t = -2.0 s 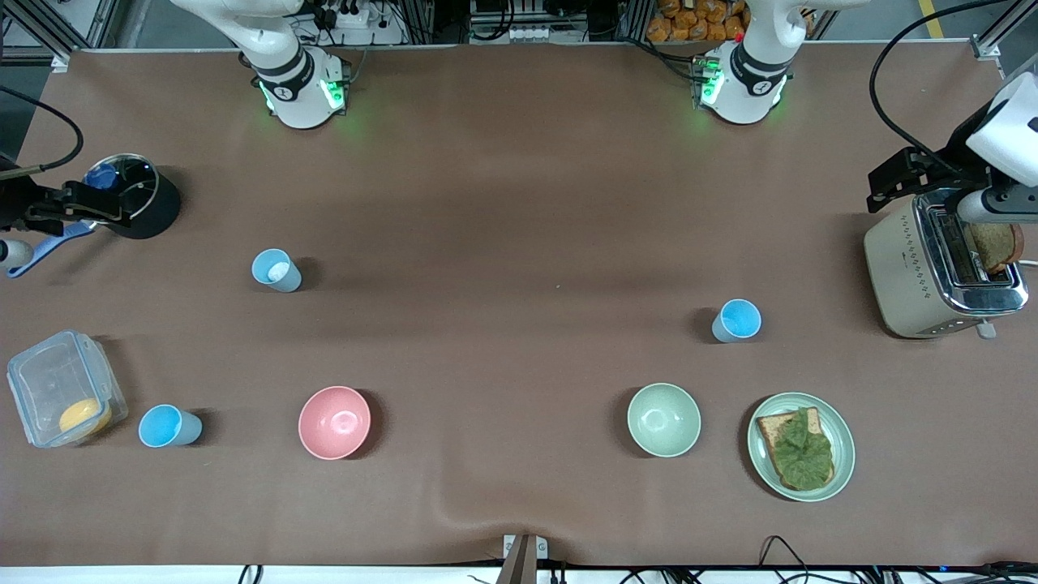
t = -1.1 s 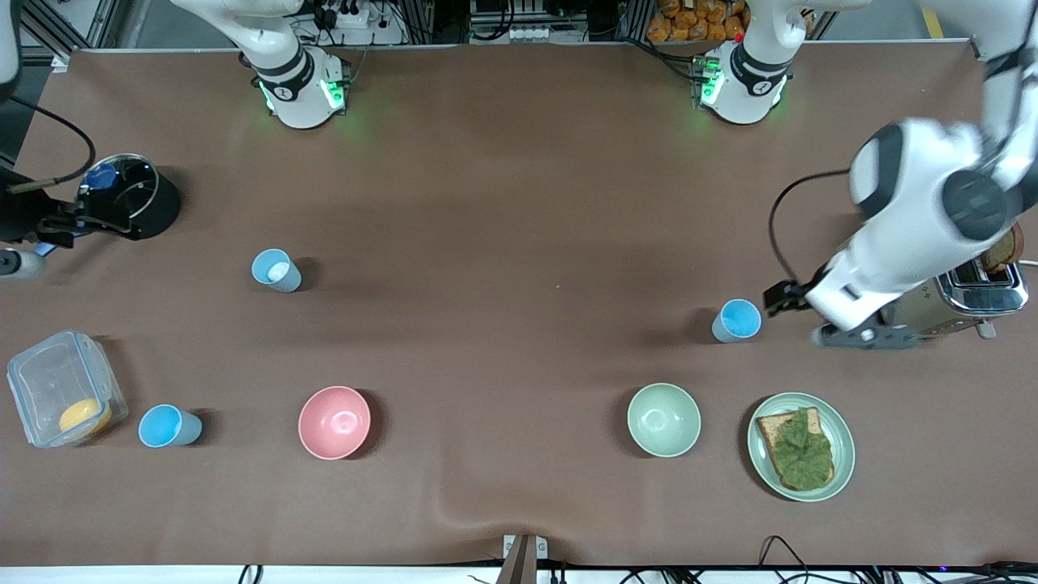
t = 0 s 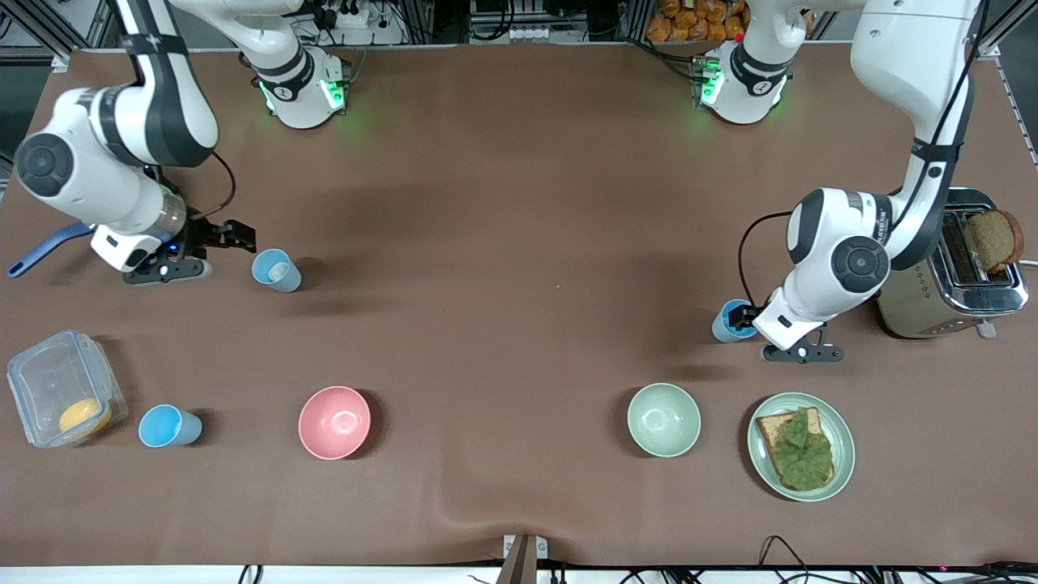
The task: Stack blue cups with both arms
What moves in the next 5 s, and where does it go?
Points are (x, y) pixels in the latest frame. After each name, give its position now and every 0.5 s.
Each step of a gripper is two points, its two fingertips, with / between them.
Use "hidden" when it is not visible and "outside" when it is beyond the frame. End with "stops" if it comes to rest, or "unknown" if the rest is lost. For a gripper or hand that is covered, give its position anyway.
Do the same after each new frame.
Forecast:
pale blue cup: (277, 271) (277, 271) (277, 271) (277, 271) (300, 271) (327, 272) (370, 269) (455, 255) (503, 256) stops
bright blue cup: (736, 321) (736, 321) (736, 322) (736, 324) (733, 328) (729, 333) (720, 335) (696, 331) (668, 324) (625, 309) (567, 280)
robot's left gripper: (739, 327)/(785, 328) (737, 325)/(781, 325) (748, 325)/(761, 325) (752, 326)/(753, 326) (754, 331)/(756, 331) (746, 332)/(748, 332) (738, 337)/(740, 337) (710, 331)/(712, 330) (689, 324)/(690, 324) (642, 306)/(643, 305) (586, 274)/(588, 274)
robot's right gripper: (206, 255)/(252, 248) (217, 264)/(260, 260) (224, 275)/(265, 271) (232, 276)/(264, 272) (256, 274)/(258, 274) (281, 277)/(282, 277) (357, 266)/(359, 266) (453, 239)/(454, 239) (490, 246)/(497, 248) (466, 242)/(499, 254) (368, 253)/(416, 269)

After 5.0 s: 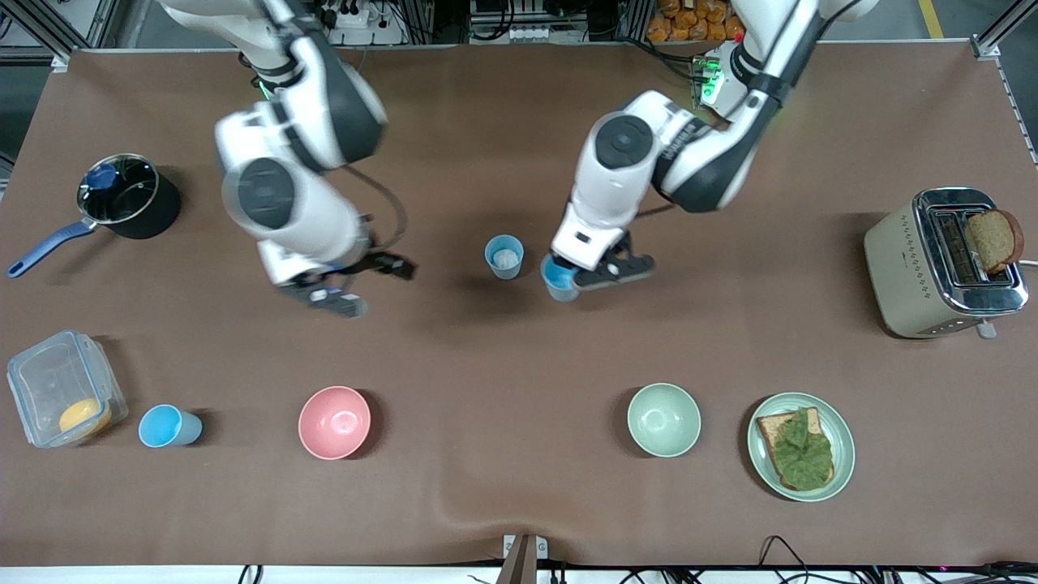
bright blue cup: (561, 277) (515, 249) (506, 246) stops
robot's left gripper: (580, 271)/(582, 270) (528, 236)/(530, 235) (516, 233)/(518, 233) (512, 233)/(514, 233) (507, 241)/(526, 234) (525, 273)/(569, 254) (621, 296)/(669, 272) (758, 305)/(815, 287) (841, 254)/(905, 250) (878, 210)/(946, 210) (868, 204)/(937, 202)
robot's right gripper: (357, 256)/(405, 272) (227, 281)/(277, 293) (105, 229)/(164, 228) (107, 229)/(167, 228) (91, 229)/(155, 230) (93, 229)/(158, 228) (92, 229)/(158, 228) (80, 231)/(147, 229) (60, 240)/(128, 233) (41, 249)/(109, 240) (47, 249)/(115, 239)

